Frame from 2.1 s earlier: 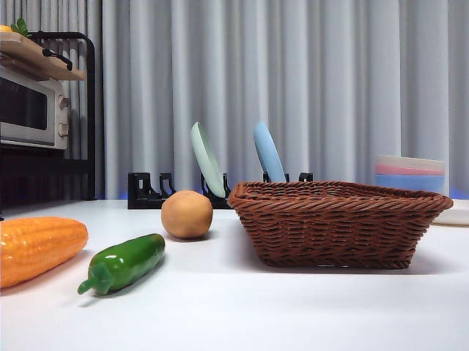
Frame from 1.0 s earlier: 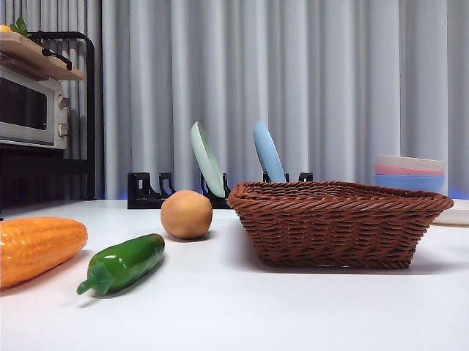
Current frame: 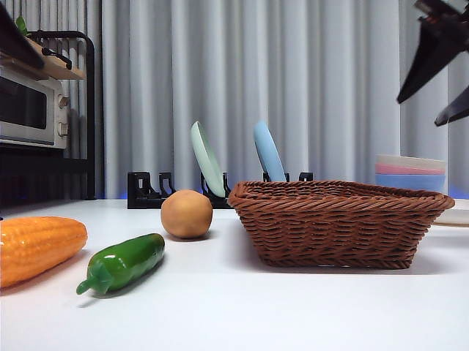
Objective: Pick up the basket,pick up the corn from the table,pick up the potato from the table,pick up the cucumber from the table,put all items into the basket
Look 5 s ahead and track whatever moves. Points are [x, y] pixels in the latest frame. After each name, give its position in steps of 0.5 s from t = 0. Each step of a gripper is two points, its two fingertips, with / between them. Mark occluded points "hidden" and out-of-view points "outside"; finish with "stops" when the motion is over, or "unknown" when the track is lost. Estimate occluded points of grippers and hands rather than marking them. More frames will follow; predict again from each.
brown wicker basket: [338, 223] [342, 223] [349, 222] [371, 138] [392, 95] [393, 94] [337, 105] [250, 120] [265, 127] [308, 131] [310, 128]
tan potato: [187, 214] [187, 214] [187, 214] [187, 214] [187, 214] [184, 182] [195, 120] [223, 86] [232, 104] [270, 121] [273, 117]
left gripper: [42, 67]/[41, 63] [50, 56]/[50, 52] [51, 61]/[52, 57] [113, 128]/[156, 104] [151, 207]/[207, 192] [162, 178]/[210, 172] [171, 114]/[221, 107] [197, 81]/[252, 71] [190, 89]/[255, 72] outside [3, 210]/[61, 207]
right gripper: [399, 102]/[436, 124] [374, 146]/[405, 162] [370, 194]/[381, 198] [392, 116]/[400, 120] [422, 72]/[429, 77] [422, 70]/[429, 76] [368, 81]/[376, 86] [284, 93]/[292, 97] [296, 102]/[304, 106] [333, 114]/[340, 118] [334, 112]/[342, 115]

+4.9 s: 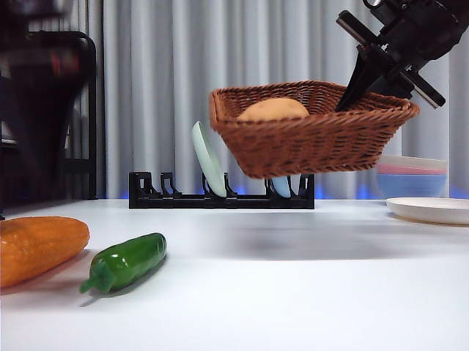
brown wicker basket: [311, 129] [309, 127] [301, 127] [264, 126] [256, 129] [281, 131] [319, 130] [325, 131] [325, 132] [281, 130] [269, 136]
tan potato: [273, 118] [272, 115] [263, 114] [225, 108] [218, 106] [248, 114] [286, 115] [291, 116] [291, 116] [249, 107] [237, 110]
orange corn cob: [31, 250] [31, 250] [31, 234] hidden [199, 93] [224, 116] [264, 117] [269, 117] [269, 118] [223, 110] [211, 113]
green pepper: [125, 263] [125, 263] [125, 263] [125, 263] [125, 263] [125, 263] [125, 263] [126, 263] [94, 140] [167, 61] hidden
left gripper: [0, 194]/[51, 189] [11, 248]/[85, 252] [4, 234]/[64, 243] outside [184, 86]/[228, 82] outside [94, 192]/[176, 173] [115, 252]/[180, 249] [94, 139]/[155, 140] [170, 59]/[204, 58] [199, 79]/[237, 72]
right gripper: [335, 113]/[342, 116] [333, 110]/[341, 113] [325, 108]/[333, 112] [292, 101]/[300, 105] [286, 100]/[294, 104] [309, 107]/[316, 111] [344, 109]/[352, 113] [349, 110]/[357, 114] [350, 110]/[357, 114] [309, 102]/[317, 106] [300, 104]/[308, 109]

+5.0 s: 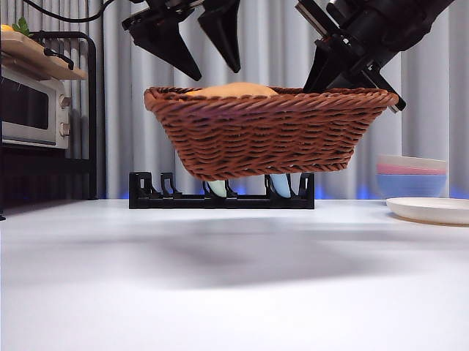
brown wicker basket: [268, 132] [274, 213] [258, 225] stops
tan potato: [237, 106] [240, 198] [228, 205] stops
orange corn cob: [210, 109] [222, 206] [213, 216] stops
right gripper: [299, 101]/[307, 105] [316, 177]/[327, 182] [300, 140]/[344, 168] [373, 40]/[387, 45] outside outside outside outside outside outside outside

